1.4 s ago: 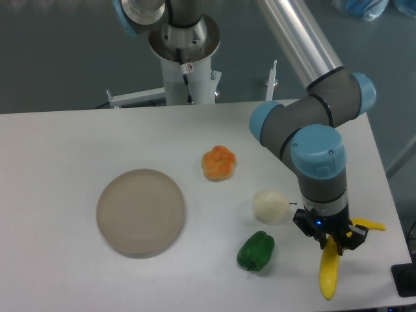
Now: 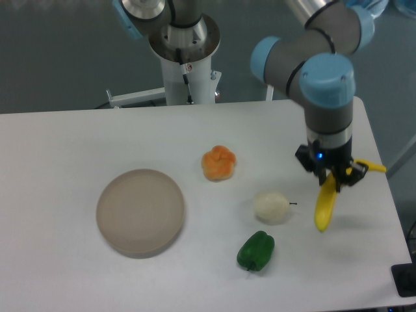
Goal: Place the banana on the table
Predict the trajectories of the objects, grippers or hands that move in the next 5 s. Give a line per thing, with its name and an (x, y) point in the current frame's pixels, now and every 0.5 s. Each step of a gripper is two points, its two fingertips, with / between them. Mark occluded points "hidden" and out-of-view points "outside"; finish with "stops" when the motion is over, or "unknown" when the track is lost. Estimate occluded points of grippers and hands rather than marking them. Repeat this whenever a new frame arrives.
yellow banana: (335, 189) (326, 155) (300, 151) (288, 156) (285, 157) (284, 158) stops
gripper: (332, 188)/(329, 187) (328, 151)/(326, 150) (298, 148)/(295, 147) (288, 149)/(286, 148) (288, 151)/(287, 150) (283, 153)/(282, 151) (280, 154)/(278, 152) (280, 154)/(278, 153) (279, 154)/(277, 153) (288, 159)/(275, 149) (314, 166)/(288, 146)

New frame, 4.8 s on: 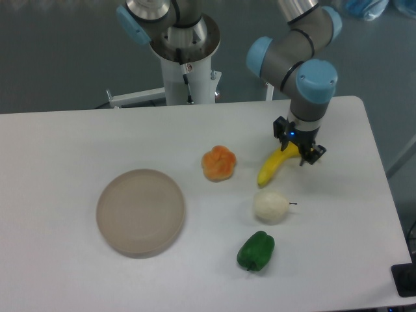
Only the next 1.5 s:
gripper: (302, 163)/(282, 148) (328, 170)/(298, 152) (339, 192)/(303, 176) (342, 209)/(305, 192)

